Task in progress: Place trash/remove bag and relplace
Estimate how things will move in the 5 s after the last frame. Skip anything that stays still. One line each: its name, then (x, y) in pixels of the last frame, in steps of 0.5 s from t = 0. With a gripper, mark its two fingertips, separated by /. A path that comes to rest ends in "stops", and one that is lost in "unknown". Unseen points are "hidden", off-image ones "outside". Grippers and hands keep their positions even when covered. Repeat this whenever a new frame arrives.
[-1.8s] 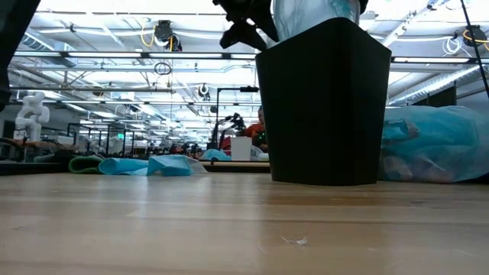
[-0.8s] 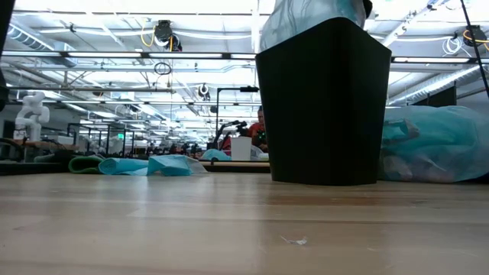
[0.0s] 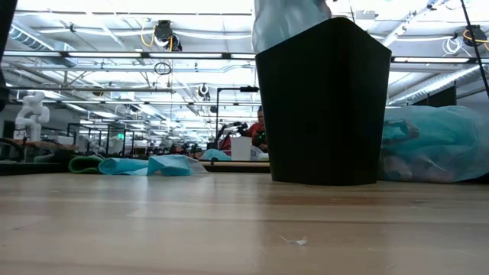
empty blue trash bag: (303, 34) (302, 34) (306, 38) (307, 38) (307, 38) (321, 40) (320, 44) (322, 48) stops
robot's left gripper: outside outside (278, 18)/(279, 17) (281, 8)/(282, 8) (280, 9)/(281, 9) (268, 21)/(268, 21) (240, 37)/(240, 37) (220, 77)/(220, 77) (205, 95)/(205, 95) (219, 45)/(220, 45) outside
robot's right gripper: (271, 1)/(271, 1) (280, 6)/(280, 8) outside outside (335, 11)/(332, 17) outside outside outside (409, 6)/(409, 6) (408, 9)/(408, 9) (396, 16)/(395, 18)

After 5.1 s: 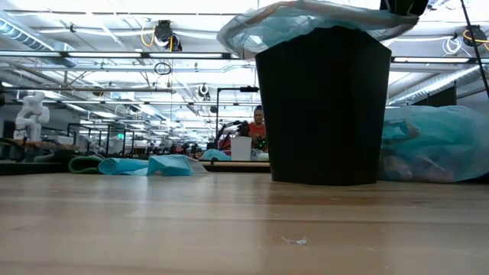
empty blue trash bag: (321, 52) (322, 52) (322, 52) (322, 52) (322, 51) (320, 49) (325, 49) (333, 50) (332, 54) (323, 57) (319, 60)
robot's left gripper: outside outside outside (239, 31)/(239, 30) (253, 33)/(253, 33) (240, 76)/(241, 76) (256, 52)/(256, 51) (264, 42)/(264, 42) (259, 24)/(259, 24) outside (301, 25)/(301, 25)
robot's right gripper: (401, 15)/(400, 21) outside/(399, 10) outside (356, 13)/(366, 24) (344, 31)/(353, 41) (330, 56)/(338, 69) (336, 45)/(336, 45) (361, 57)/(361, 57) (342, 70)/(342, 70) (318, 60)/(318, 60) (319, 62)/(319, 62)

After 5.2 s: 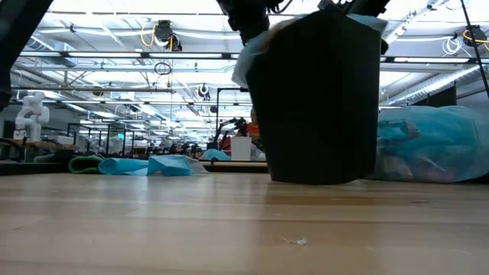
empty blue trash bag: (313, 60) (316, 57) (318, 53) (321, 50) (322, 50) (321, 49) stops
robot's left gripper: (273, 45)/(273, 45) (268, 41)/(268, 41) (267, 44)/(267, 43) (266, 47)/(266, 47) (266, 47)/(266, 47) (267, 46)/(267, 46) (267, 46)/(267, 45) (266, 24)/(266, 24) outside outside outside
robot's right gripper: (325, 60)/(325, 60) (356, 81)/(356, 81) (379, 97)/(379, 97) (396, 57)/(398, 60) (407, 64)/(418, 78) (407, 27)/(416, 47) outside outside outside outside outside/(329, 3)

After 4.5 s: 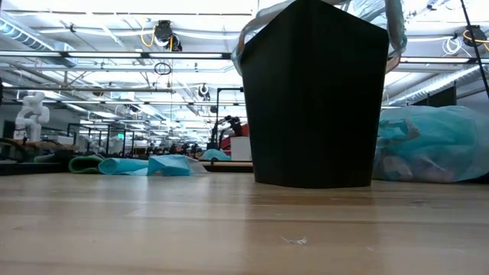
black trash bin: (315, 99) (315, 99) (315, 99) (310, 98) (278, 92) (240, 86) stops
empty blue trash bag: (319, 47) (318, 47) (317, 45) (311, 43) (281, 39) (244, 32) stops
robot's left gripper: outside outside outside outside outside outside outside outside outside (129, 14)/(129, 14) (122, 17)/(122, 16)
robot's right gripper: outside outside/(329, 3) outside outside (318, 53)/(318, 53) (324, 41)/(324, 41) outside/(323, 12) outside outside outside outside

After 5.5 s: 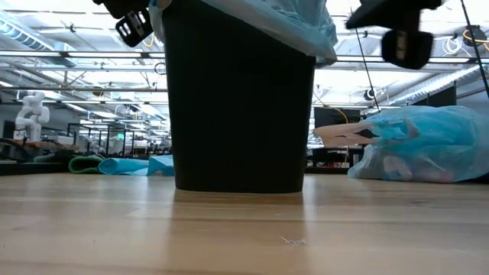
black trash bin: (239, 86) (252, 86) (264, 85) (270, 84) (270, 84) (270, 84) (266, 84) (257, 82) (247, 81) (241, 80) (241, 80)
empty blue trash bag: (244, 31) (260, 37) (272, 44) (277, 43) (277, 39) (276, 40) (273, 40) (262, 40) (251, 39) (244, 38) (244, 38)
robot's left gripper: (154, 1)/(154, 1) (164, 43)/(164, 43) (180, 113)/(180, 113) (170, 37)/(170, 36) (173, 41)/(173, 40) (183, 53)/(183, 53) (195, 63)/(195, 63) (193, 113)/(193, 113) (194, 76)/(194, 75) (145, 50)/(145, 50) (117, 14)/(117, 14)
robot's right gripper: (354, 28)/(354, 28) (331, 24)/(331, 24) (337, 61)/(337, 61) (356, 23)/(356, 23) outside (349, 3)/(349, 3) (324, 61)/(324, 61) (323, 109)/(323, 109) (335, 80)/(335, 80) (351, 36)/(351, 36) outside

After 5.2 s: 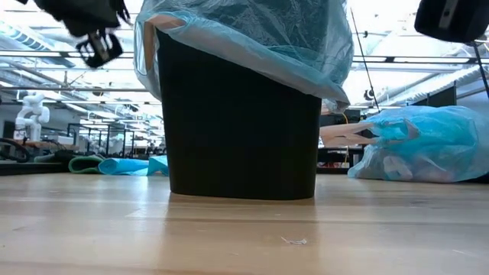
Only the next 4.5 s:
black trash bin: (241, 80) (248, 81) (270, 93) (266, 102) stops
empty blue trash bag: (244, 38) (259, 39) (279, 55) (273, 64) stops
robot's left gripper: (117, 21)/(116, 21) (159, 21)/(159, 20) (226, 49)/(226, 48) (223, 37)/(223, 37) outside (182, 17)/(182, 17) (146, 55)/(146, 55) (127, 110)/(127, 110) (115, 99)/(115, 99) (116, 72)/(116, 72)
robot's right gripper: outside outside (335, 77)/(335, 77) (320, 68)/(320, 68) (348, 51)/(348, 51) (411, 65)/(411, 65) (439, 35)/(439, 35) (392, 15)/(392, 15) outside outside

